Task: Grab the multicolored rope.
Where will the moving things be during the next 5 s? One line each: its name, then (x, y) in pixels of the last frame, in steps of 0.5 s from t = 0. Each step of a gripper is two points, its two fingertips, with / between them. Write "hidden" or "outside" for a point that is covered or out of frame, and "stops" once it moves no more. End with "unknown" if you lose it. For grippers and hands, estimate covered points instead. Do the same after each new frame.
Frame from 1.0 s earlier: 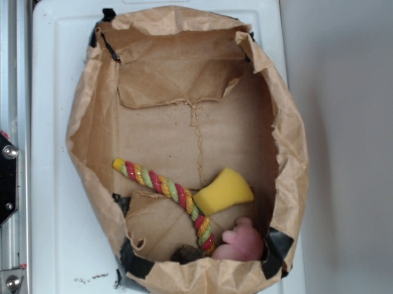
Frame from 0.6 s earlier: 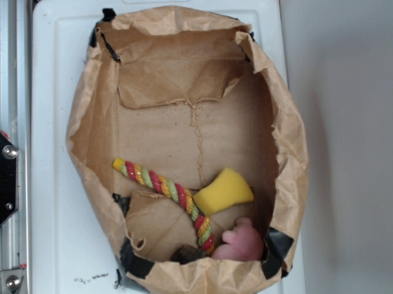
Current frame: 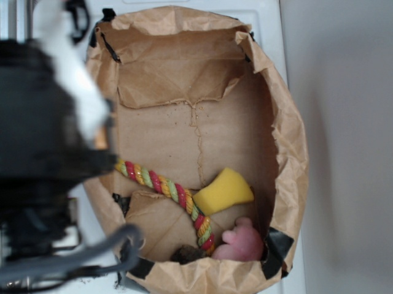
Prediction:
multicolored twisted rope: (176, 198) (176, 198) (176, 198) (176, 198) (176, 198) (176, 198) (176, 198) (176, 198) (178, 198) (182, 197) (182, 183)
black robot gripper: (106, 104)/(111, 163) (193, 103)/(191, 168) (200, 100)/(191, 153) (201, 108)/(190, 161) (200, 126)/(187, 184) (196, 143)/(176, 197) (194, 156)/(170, 207) (204, 162)/(180, 211) (208, 170)/(188, 211) (199, 179)/(190, 201) (196, 158)/(189, 177)

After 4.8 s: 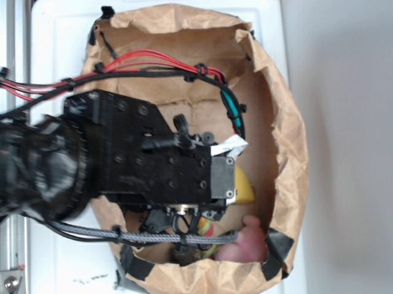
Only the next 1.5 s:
multicolored twisted rope: (183, 195) (181, 164) (190, 142) (184, 136)
brown rock: (187, 257) (186, 242) (185, 234) (185, 234)
black robot gripper: (195, 175)/(189, 193) (196, 134)/(190, 153) (204, 110)/(198, 129) (208, 104)/(201, 123)

